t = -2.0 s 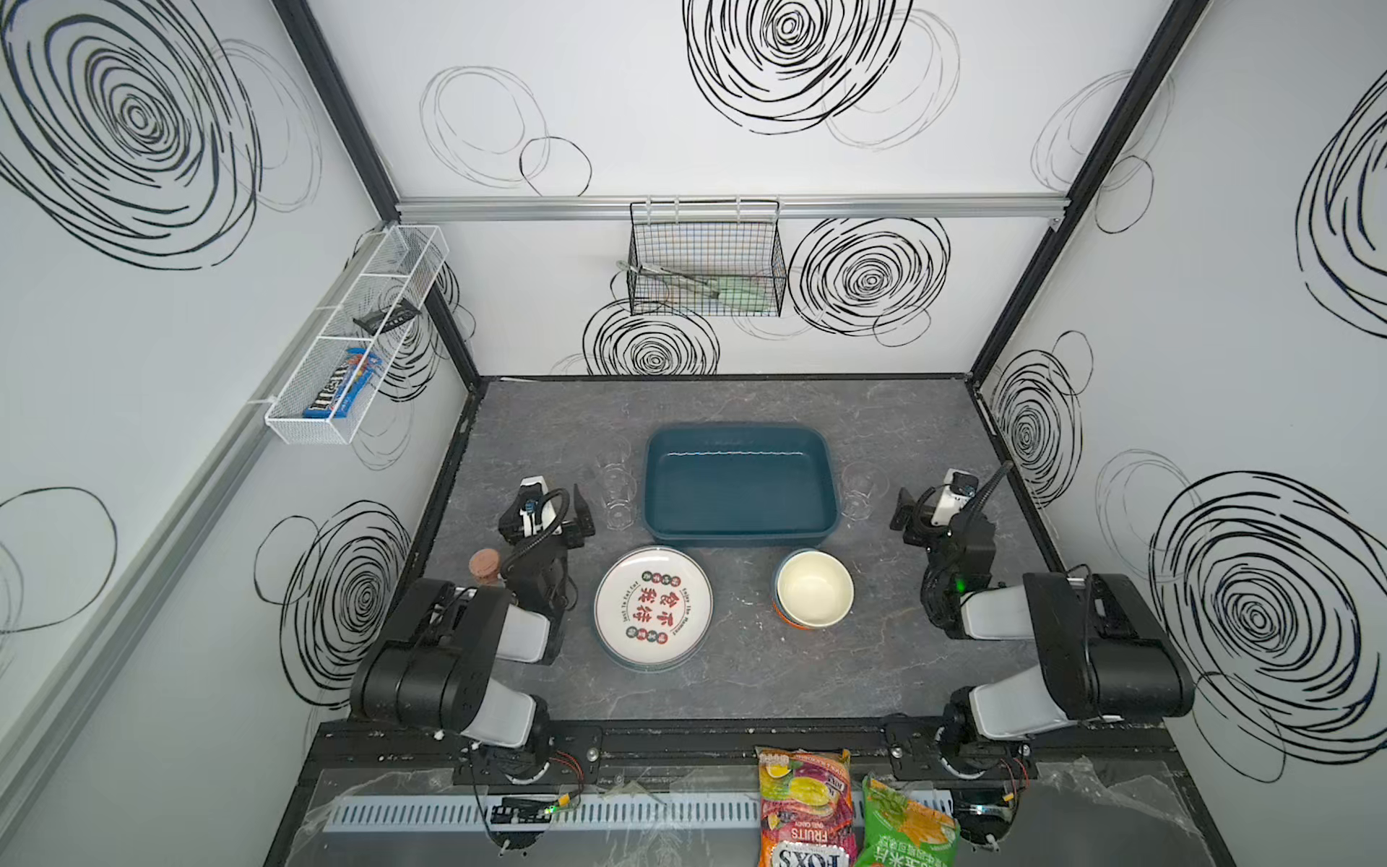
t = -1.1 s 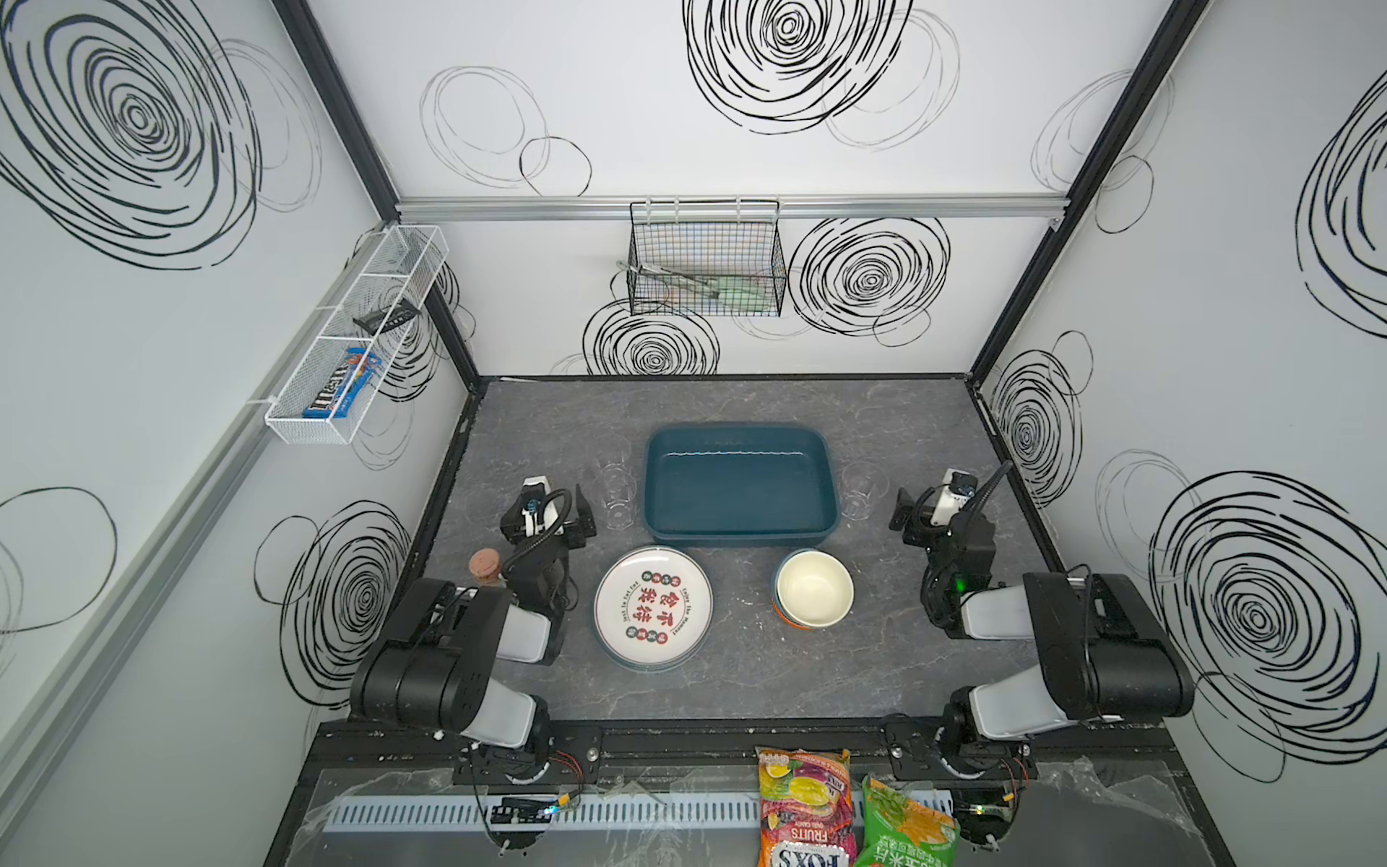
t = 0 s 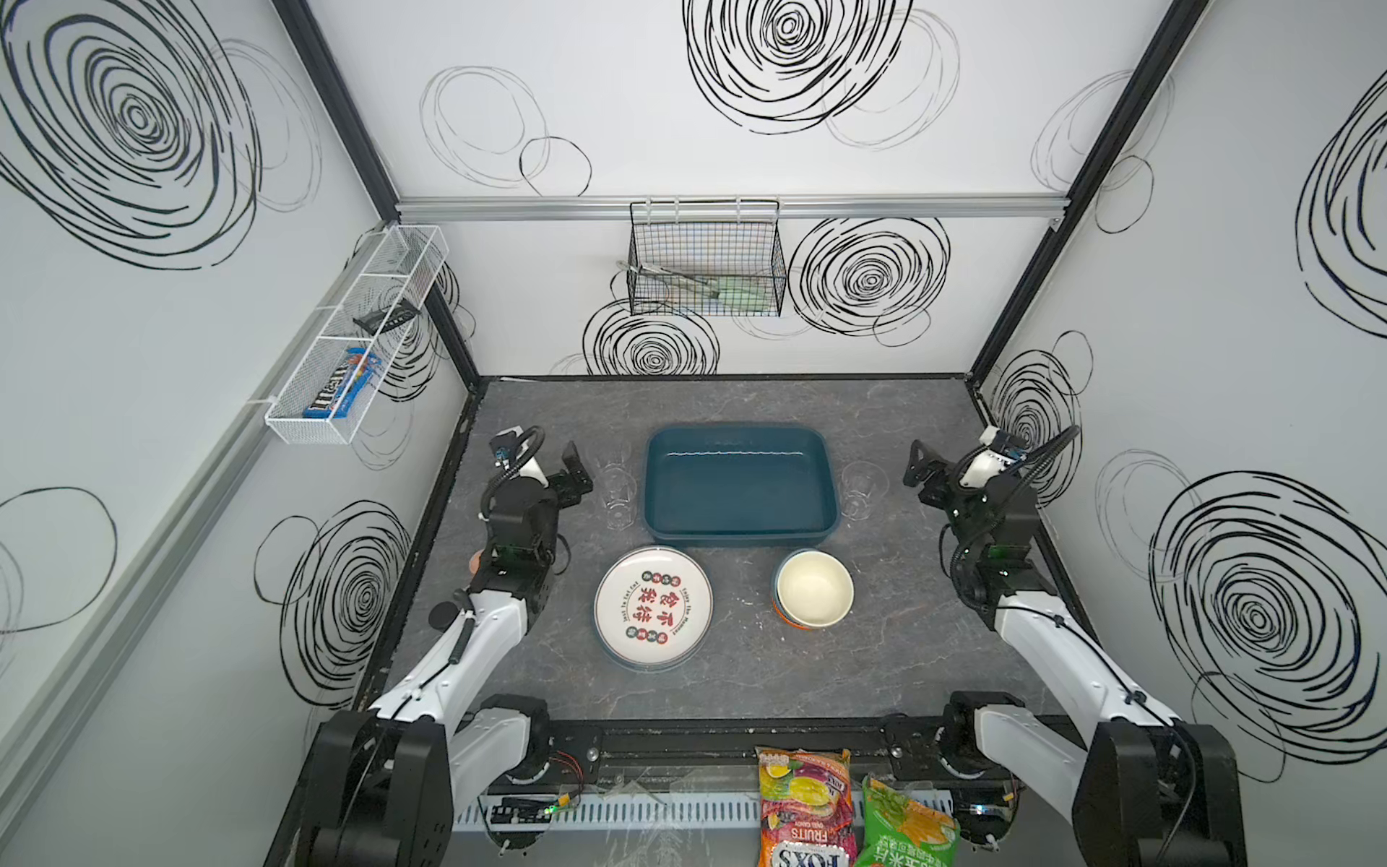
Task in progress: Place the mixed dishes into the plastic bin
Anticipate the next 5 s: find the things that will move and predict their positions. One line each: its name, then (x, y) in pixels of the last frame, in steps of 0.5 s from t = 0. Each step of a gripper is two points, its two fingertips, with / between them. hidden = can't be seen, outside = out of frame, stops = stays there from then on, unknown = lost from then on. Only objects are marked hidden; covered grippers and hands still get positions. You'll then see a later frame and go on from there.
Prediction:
left gripper: (572, 442)/(531, 444) (572, 457)/(540, 463) (587, 525)/(562, 519) (606, 584)/(596, 581) (613, 610)/(604, 610) (615, 616)/(607, 618) (616, 618)/(607, 620) (617, 618)/(609, 622) (618, 618)/(609, 624) (614, 620)/(606, 626) (607, 623)/(601, 629)
right gripper: (915, 440)/(945, 451) (894, 429)/(912, 449) (791, 470)/(803, 484) (718, 535)/(727, 546) (699, 568)/(706, 579) (694, 578)/(701, 587) (690, 582)/(697, 590) stops

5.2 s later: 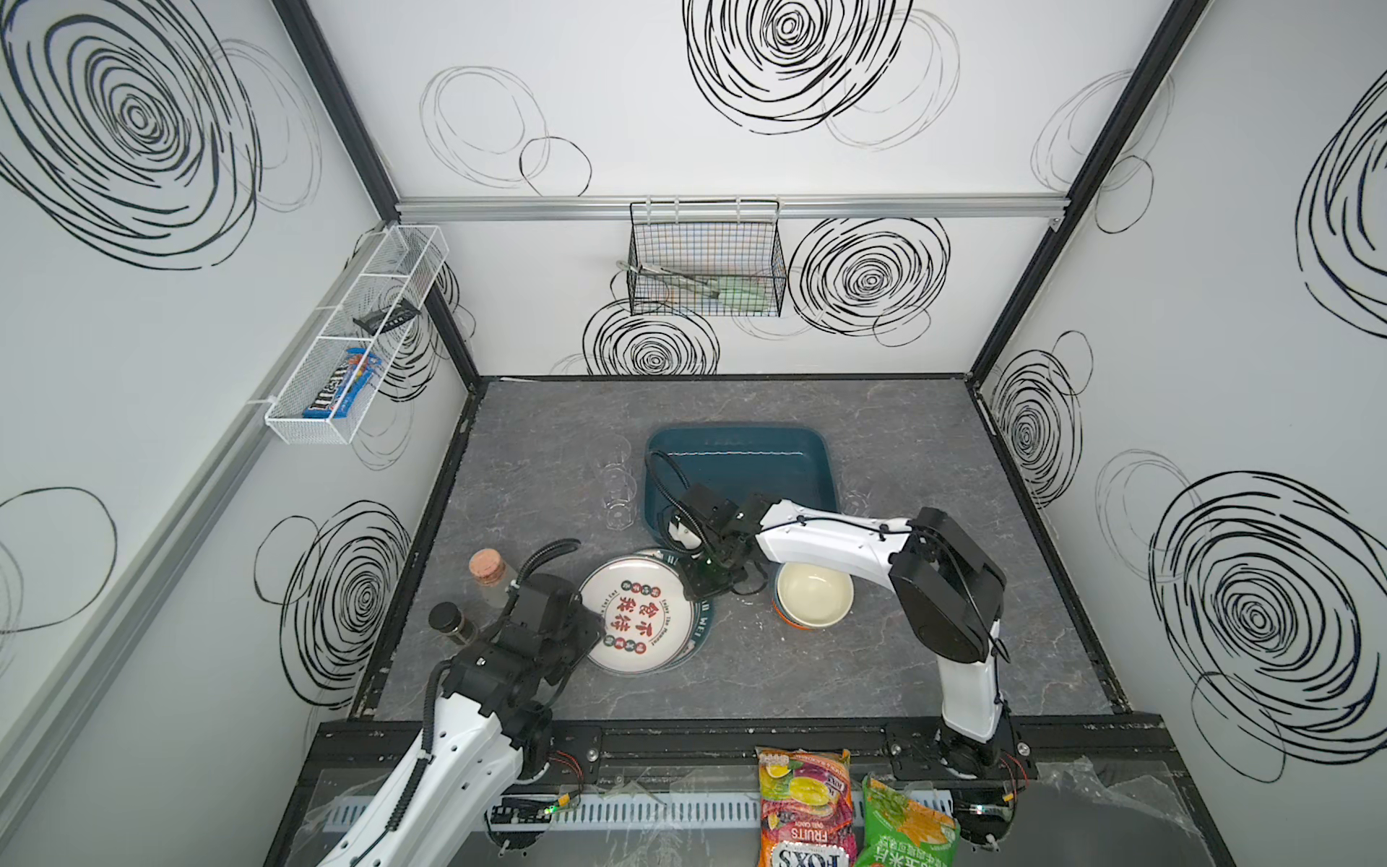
white plate with red characters: (637, 613) (635, 607) (634, 589) (640, 569) (676, 549) (707, 535) (719, 523) (726, 504) (723, 478) (715, 477) (706, 482)
left gripper: (605, 624)/(598, 631) (599, 622)/(594, 627) (594, 604)/(589, 610) (596, 584)/(592, 590) (630, 558)/(626, 565) (661, 542)/(657, 548) (669, 527)/(663, 539) (659, 518)/(649, 544) (636, 533)/(624, 562) (627, 548)/(615, 576) (625, 556)/(612, 583)
right gripper: (687, 592)/(693, 596) (690, 583)/(696, 589) (698, 556)/(704, 566) (718, 530)/(725, 543) (757, 514)/(764, 527) (754, 510)/(762, 521) (758, 509)/(762, 515) (764, 493)/(769, 499) (759, 470)/(764, 476) (750, 469)/(754, 476) (741, 476)/(745, 481)

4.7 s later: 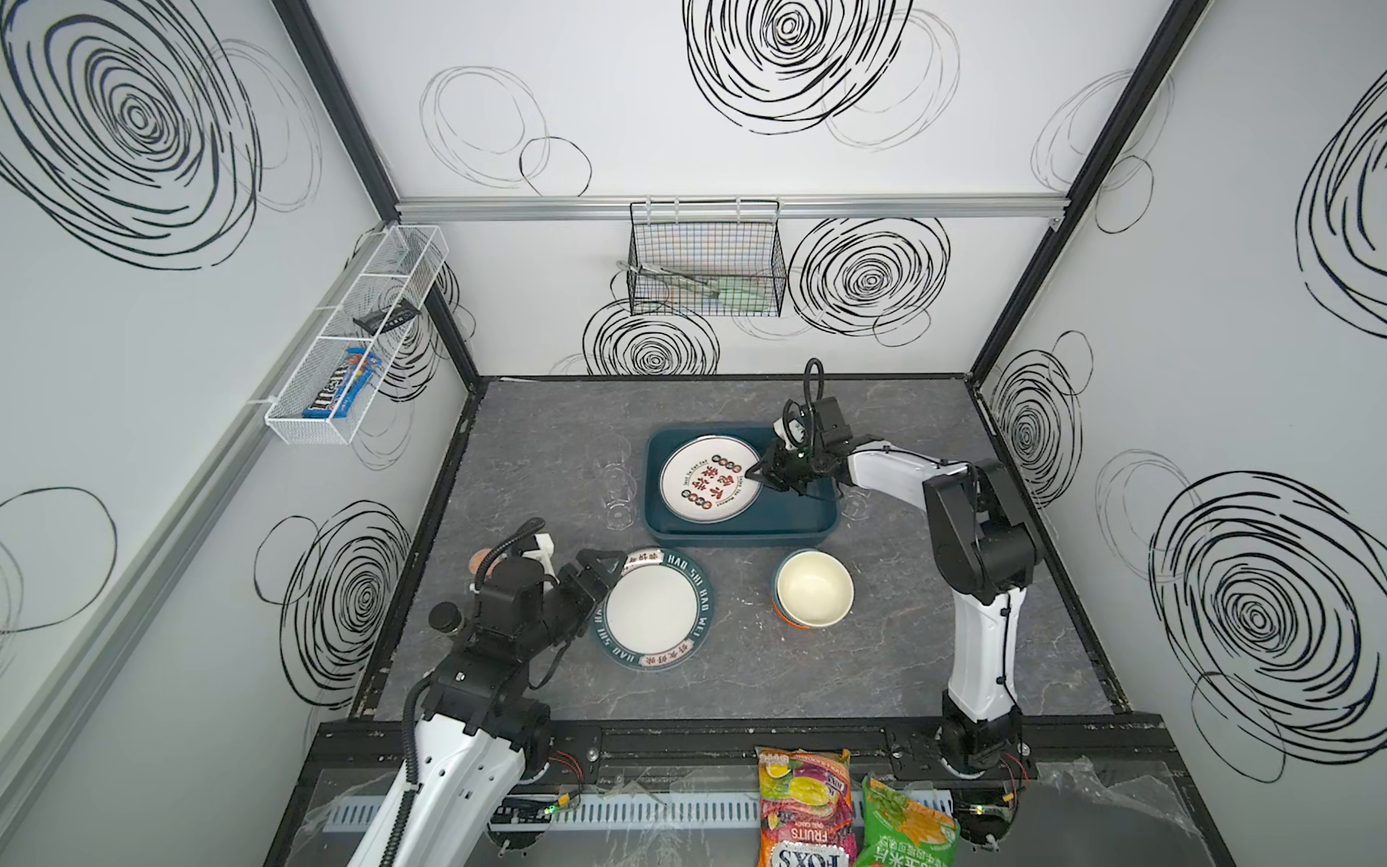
left gripper: (626, 553)/(613, 581) (624, 559)/(611, 585) (624, 564)/(609, 590) (618, 569)/(604, 595) (612, 574)/(599, 599) (608, 584)/(597, 604) (613, 601)/(604, 613) (622, 614)/(612, 620) stops
right gripper: (746, 473)/(750, 479) (737, 479)/(741, 483) (735, 477)/(741, 486) (745, 459)/(754, 469) (745, 463)/(756, 474) (722, 522)/(730, 533) (704, 564)/(711, 577) (694, 577)/(701, 588) (688, 581)/(694, 591) stops

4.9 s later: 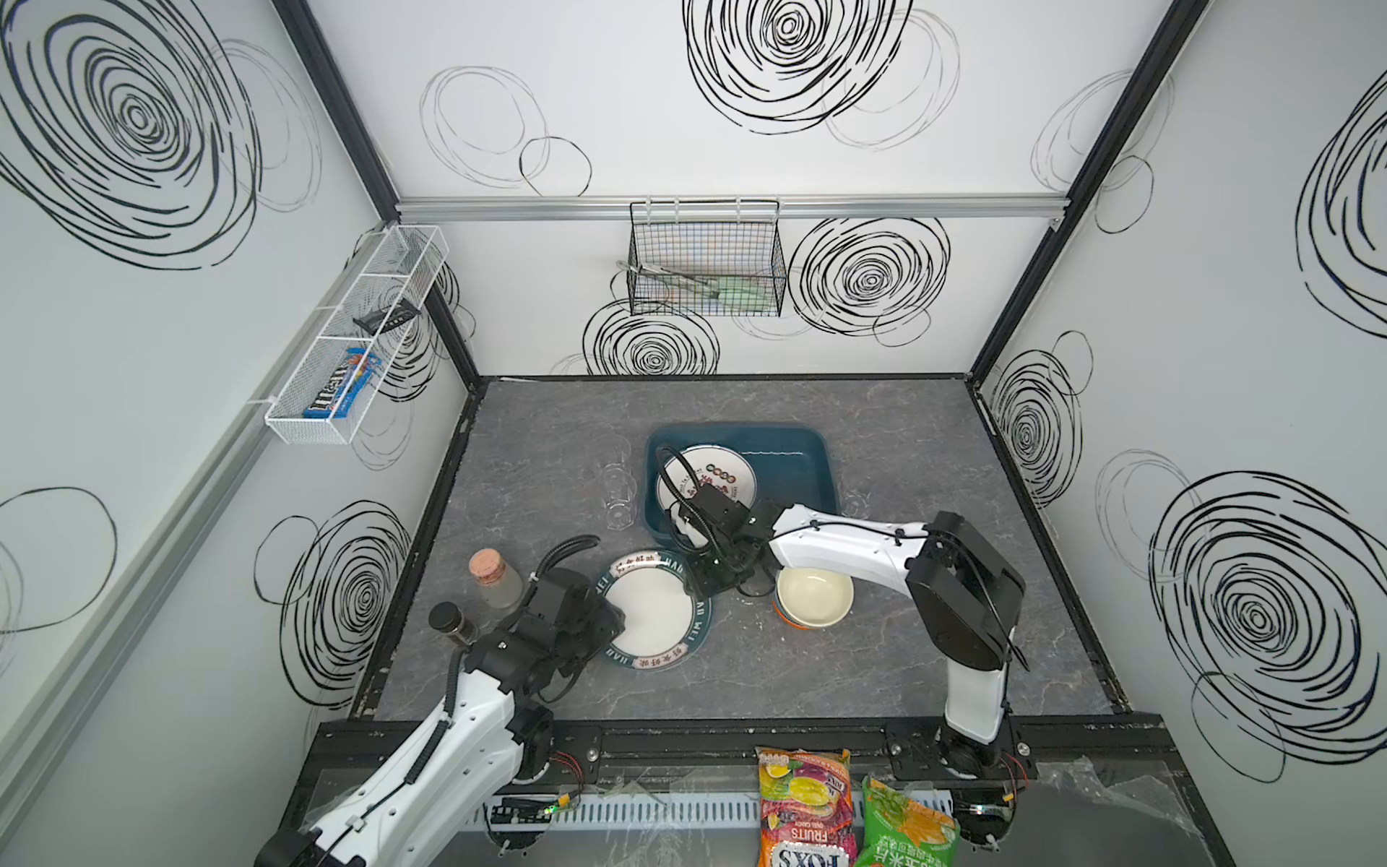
plate with green lettered rim: (648, 611) (644, 613) (640, 619) (636, 624) (638, 614) (641, 599) (660, 579) (682, 557) (711, 542) (726, 535) (737, 518)
left gripper: (624, 620)/(615, 626) (622, 620)/(613, 629) (612, 627)/(605, 634) (604, 634)/(599, 639) (599, 626)/(595, 632) (598, 610)/(594, 617) (615, 587)/(610, 593) (635, 562)/(631, 569) (664, 541)/(659, 548) (678, 529)/(674, 535) (670, 518)/(661, 542)
right gripper: (685, 587)/(691, 594) (687, 592)/(693, 598) (687, 592)/(693, 598) (687, 592)/(693, 598) (687, 592)/(693, 598) (692, 573)/(700, 583) (722, 549)/(731, 561) (758, 525)/(767, 538) (758, 518)/(767, 530) (767, 514)/(772, 520) (780, 501)/(784, 507)

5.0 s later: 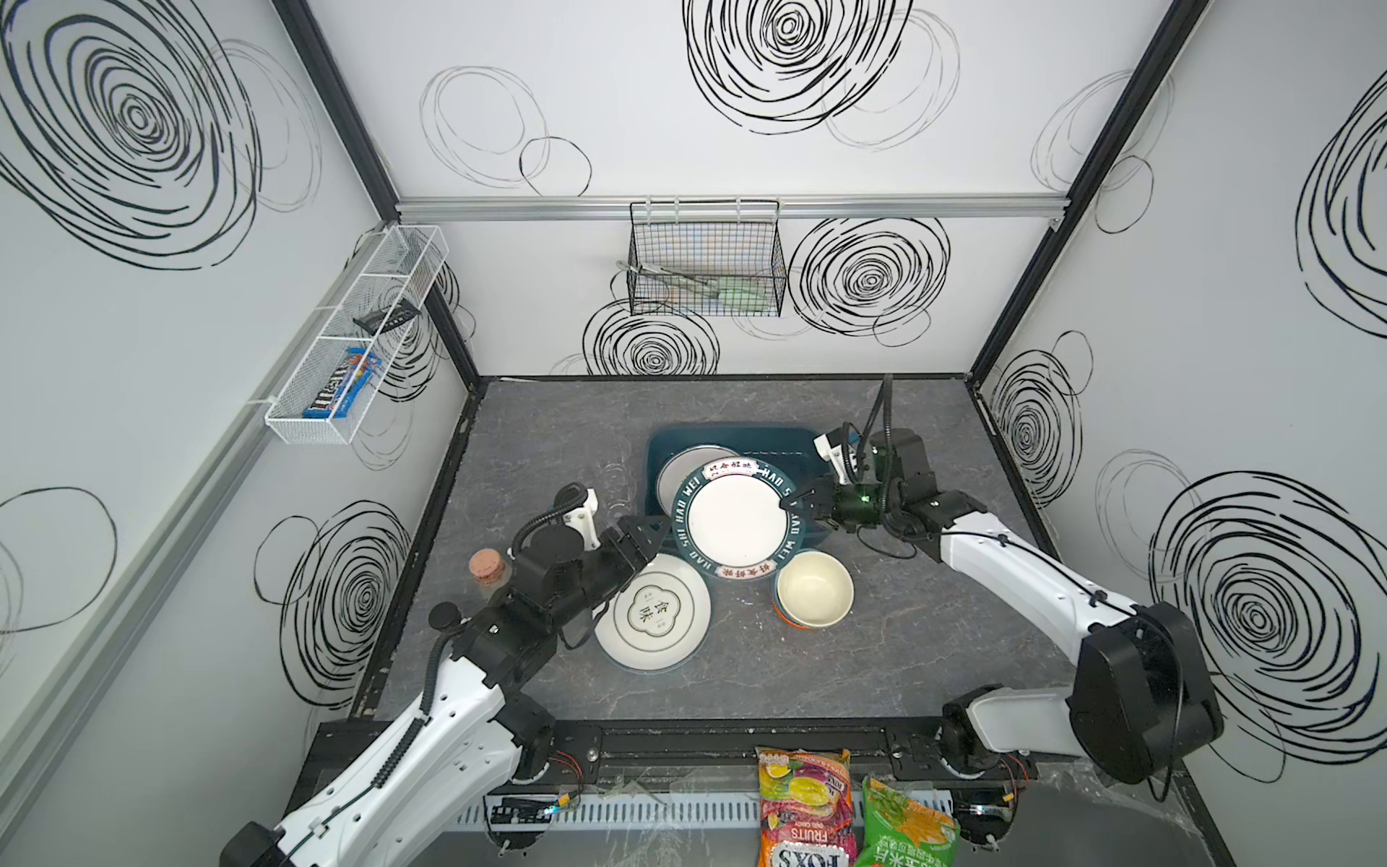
plate with green lettered rim: (737, 518) (733, 499) (731, 492) (728, 487) (721, 484) (716, 483) stops
left gripper: (670, 518)/(661, 542) (649, 539)/(636, 569) (646, 551)/(631, 580) (644, 556)/(629, 586) (642, 558)/(627, 589) (641, 559)/(626, 590) (639, 560)/(626, 590) (639, 562)/(626, 591) (639, 564)/(626, 592) (628, 577)/(618, 599) (618, 592)/(609, 609)
right gripper: (780, 501)/(784, 507) (774, 483)/(779, 490) (769, 478)/(773, 485) (764, 475)/(769, 482) (758, 473)/(762, 480) (753, 470)/(758, 477) (750, 470)/(754, 477) (750, 469)/(755, 478) (750, 468)/(757, 479) (756, 469)/(764, 481) (752, 479)/(761, 492)

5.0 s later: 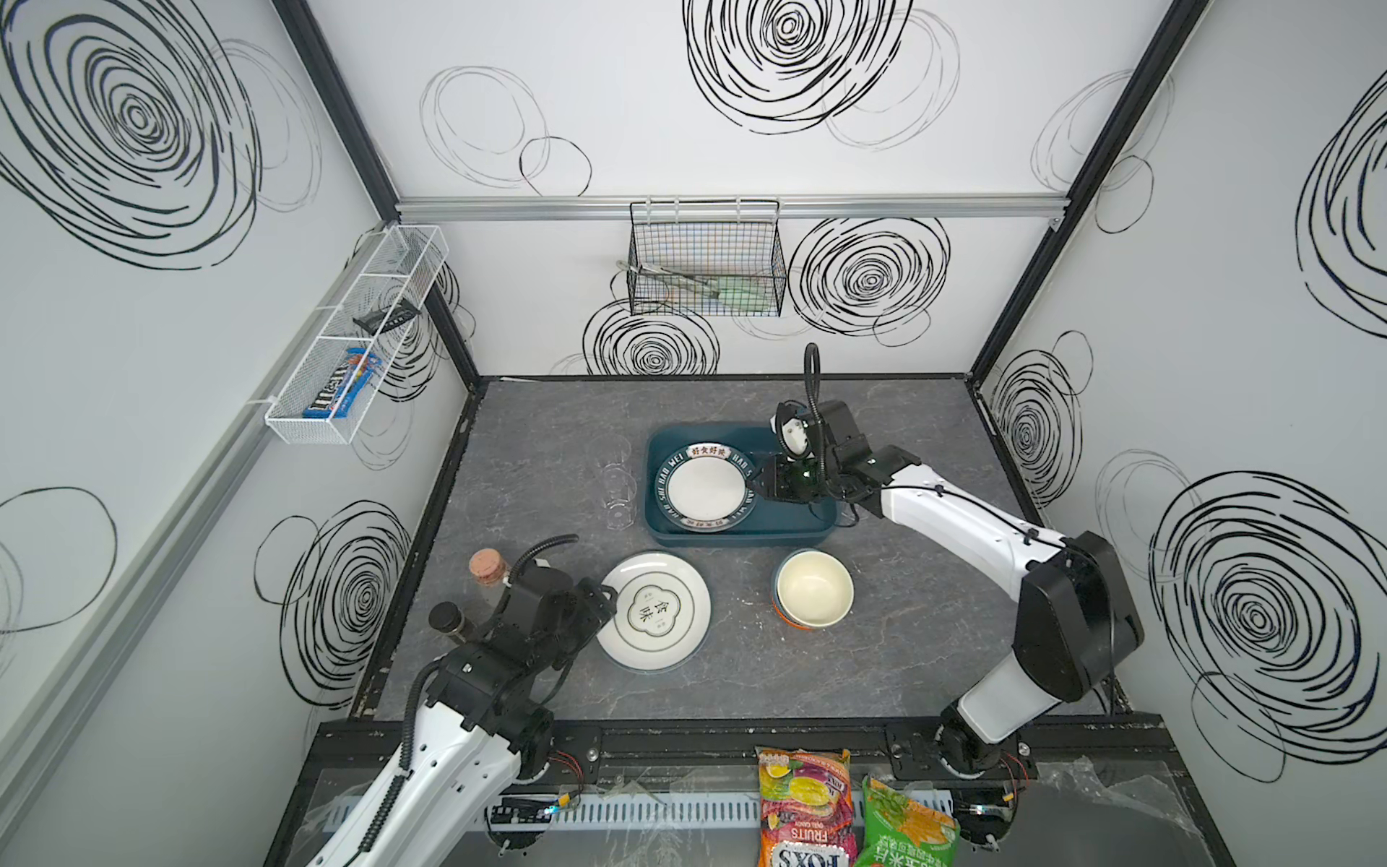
left gripper: (618, 592)/(609, 609) (613, 613)/(605, 622) (618, 618)/(609, 625) (621, 621)/(612, 627) (622, 622)/(613, 628) (622, 622)/(613, 629) (620, 622)/(612, 629) (620, 622)/(611, 629) (619, 623)/(610, 629) (612, 629)/(606, 635) (605, 637)/(600, 642)
right gripper: (752, 479)/(761, 492) (709, 544)/(717, 555) (696, 572)/(703, 581) (688, 583)/(694, 591) (683, 585)/(690, 594) stops

